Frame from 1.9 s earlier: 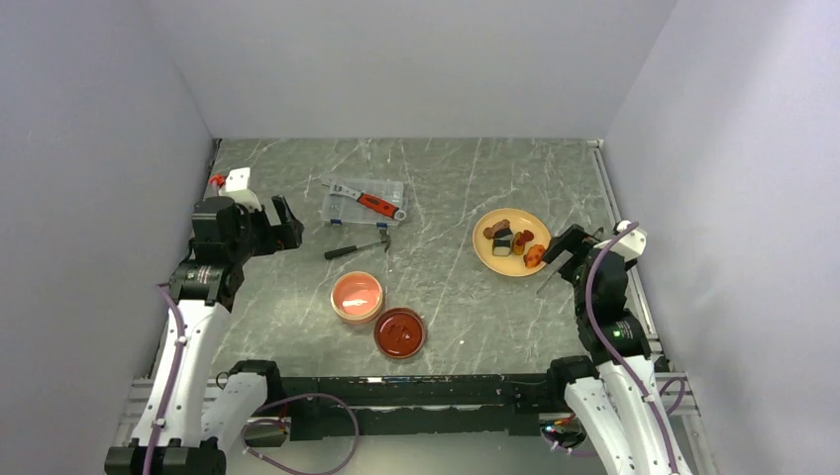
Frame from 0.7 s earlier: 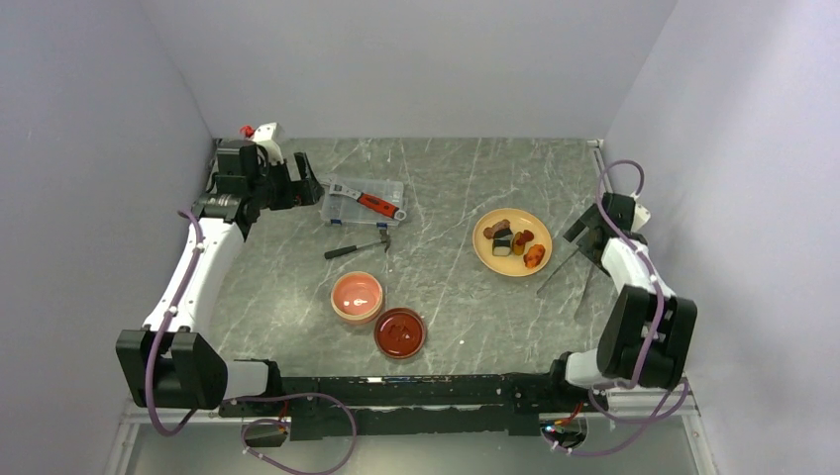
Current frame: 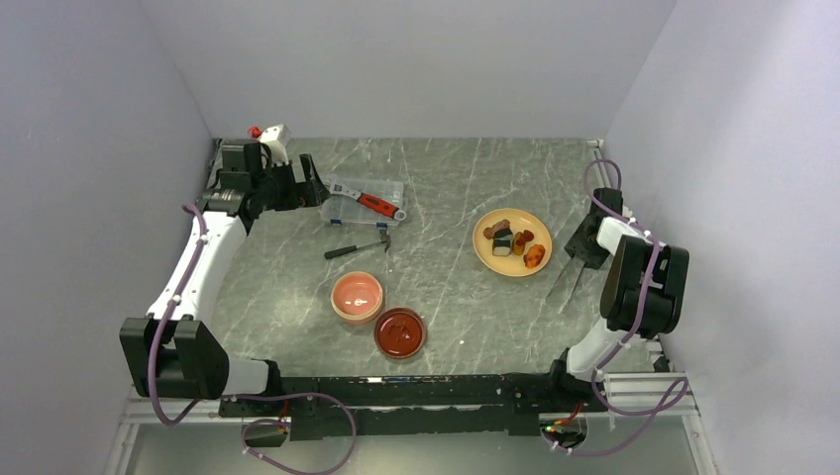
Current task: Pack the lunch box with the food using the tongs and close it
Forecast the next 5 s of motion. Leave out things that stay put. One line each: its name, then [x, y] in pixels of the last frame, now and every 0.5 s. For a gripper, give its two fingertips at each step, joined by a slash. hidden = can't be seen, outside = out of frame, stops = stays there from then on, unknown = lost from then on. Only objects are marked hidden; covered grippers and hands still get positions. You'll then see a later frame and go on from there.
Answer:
metal tongs: [574, 272] [574, 261] [567, 234] [539, 224] [518, 220] [513, 220] [511, 219] [511, 217] [515, 218] [521, 222] [526, 226]
robot's left gripper: [296, 197]/[329, 193] [299, 199]/[331, 195] [299, 199]/[332, 195] [300, 200]/[332, 196] [301, 202]/[333, 197] [301, 202]/[333, 197] [302, 204]/[334, 199] [305, 205]/[337, 201] [315, 258]/[343, 253] [326, 288]/[343, 286] [339, 286]/[343, 286]
robot's right gripper: [573, 255]/[587, 264] [581, 233]/[594, 240] [572, 215]/[585, 219] [533, 208]/[549, 211] [513, 209]/[532, 211] [503, 209]/[522, 210] [499, 212]/[517, 213] [503, 205]/[517, 206] [517, 200]/[531, 201] [516, 212]/[530, 213] [521, 216]/[535, 218]

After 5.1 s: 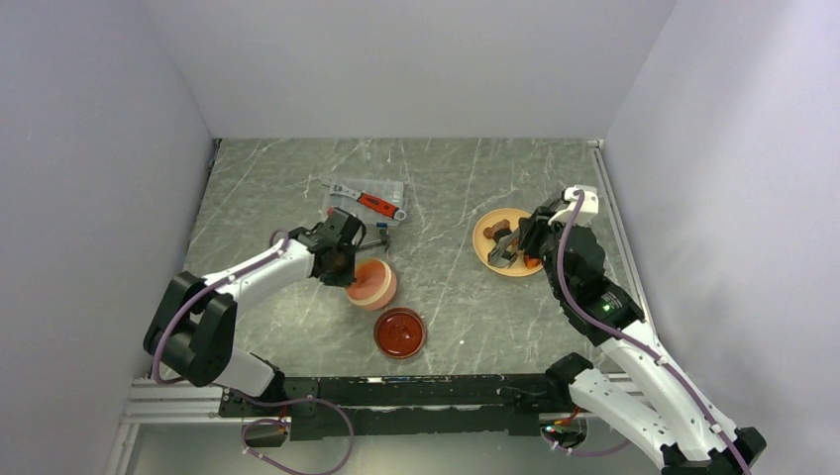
metal tongs: [528, 227] [532, 230] [526, 230] [517, 228] hidden hidden hidden hidden hidden hidden [506, 213]
pink round lunch box: [371, 283] [399, 273] stops
sushi roll with red centre: [501, 256] [504, 258] [498, 261] [490, 260] hidden hidden hidden hidden hidden [407, 270] [407, 270]
robot's left gripper: [346, 284]/[349, 284] [375, 264]/[377, 265] [364, 255]/[392, 263] [347, 217]/[383, 223] [301, 212]/[337, 211] stops
robot's right gripper: [523, 218]/[537, 220] [527, 220]/[541, 222] [524, 222]/[538, 224] [492, 216]/[506, 217] [419, 212]/[434, 212] [400, 215]/[414, 215] [397, 221]/[411, 221] [393, 221]/[412, 220] [413, 199]/[432, 199] [494, 195]/[514, 194] [499, 190]/[518, 185]

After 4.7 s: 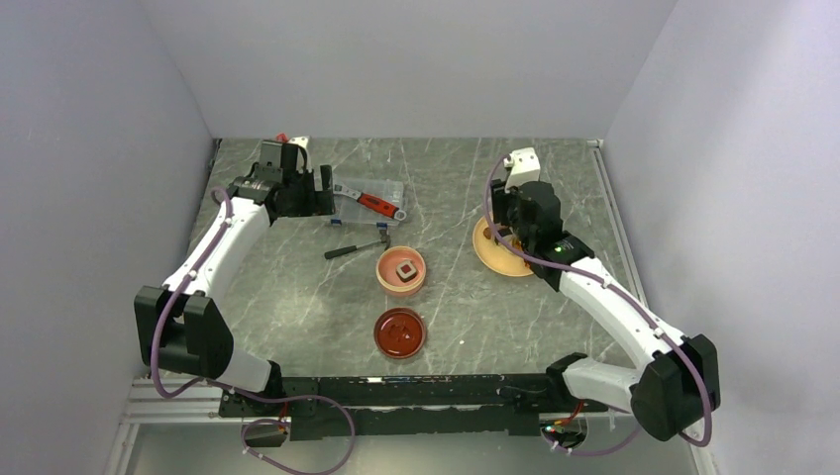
metal tongs: [503, 211] [509, 214] [507, 216] [509, 215] [451, 220] [408, 226] [399, 234] stops
dark seaweed sushi roll: [503, 236] [503, 236] [504, 237] [507, 237] [443, 241] [399, 246] [395, 255] stops
robot's right gripper: [497, 196]/[516, 191] [499, 190]/[518, 185] [499, 196]/[515, 192] [503, 197]/[516, 194] [445, 202]/[458, 197] [396, 219]/[408, 214] [386, 222]/[398, 216] [385, 222]/[396, 216] [386, 223]/[398, 217] [387, 228]/[406, 219] [388, 229]/[408, 219]

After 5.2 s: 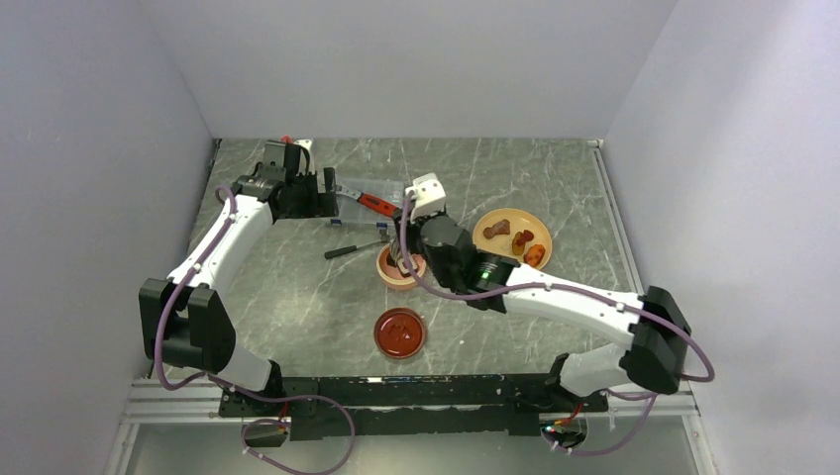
metal tongs: [404, 234] hidden [530, 210] [533, 214] [533, 210] [459, 225] [422, 230] [413, 227] stops
small red sausage: [525, 236] hidden [525, 236] [525, 236] [522, 231] [448, 248] [414, 254] stops
robot's right gripper: [399, 217]/[419, 209] [499, 189]/[520, 191] [531, 195]/[549, 200] [535, 202]/[545, 204] [535, 197]/[544, 200] [449, 219]/[457, 216] [414, 225]/[421, 221] [404, 223]/[414, 217] [404, 218]/[418, 210] [407, 217]/[417, 211] [406, 222]/[414, 217]

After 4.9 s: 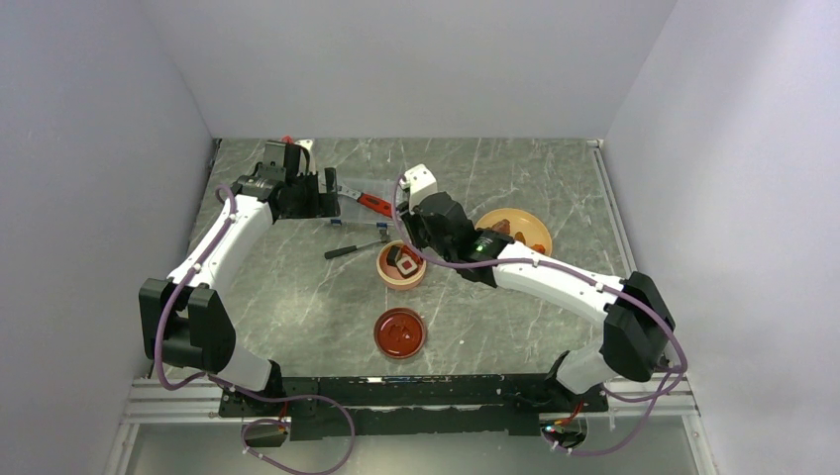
metal tongs: [412, 228] [419, 223] [484, 202] [522, 209] [520, 206] hidden hidden hidden hidden hidden hidden
robot's right gripper: [406, 222]/[414, 217] [412, 218]/[423, 212] [474, 189]/[490, 187] [518, 192]/[536, 195] [515, 191]/[532, 196] [507, 188]/[524, 194] [509, 183]/[526, 190] [507, 184]/[524, 191] [504, 177]/[521, 185] [502, 183]/[518, 191] [509, 191]/[521, 198]

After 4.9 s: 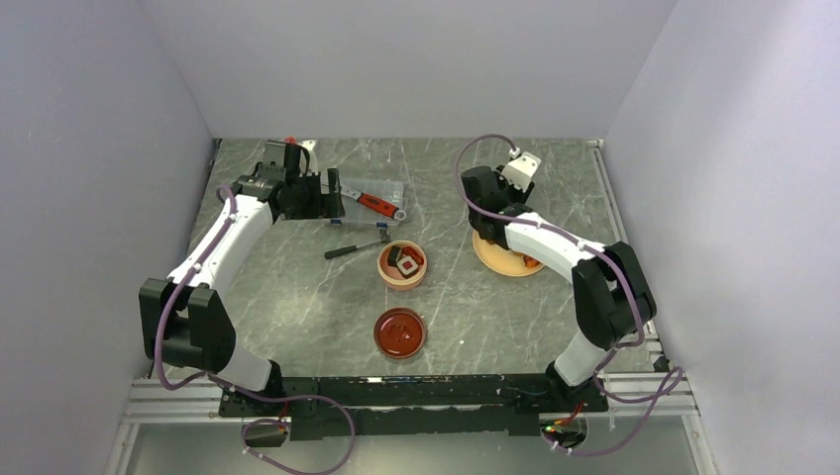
metal tongs: hidden hidden [483, 213] [418, 220] [402, 234] hidden hidden [407, 234] [488, 209] [519, 218] [520, 218]
brown meat piece: [495, 232] hidden [476, 243] [418, 249] [403, 257] hidden hidden [408, 264] stops
robot's right gripper: [508, 190]/[520, 197] [514, 194]/[526, 200] [477, 195]/[491, 196] [410, 201]/[425, 198] [397, 217]/[411, 214] [394, 221]/[408, 219] [391, 222]/[413, 219] [397, 211]/[416, 208] [486, 185]/[505, 187] [516, 204]/[535, 205] [515, 202]/[531, 203]

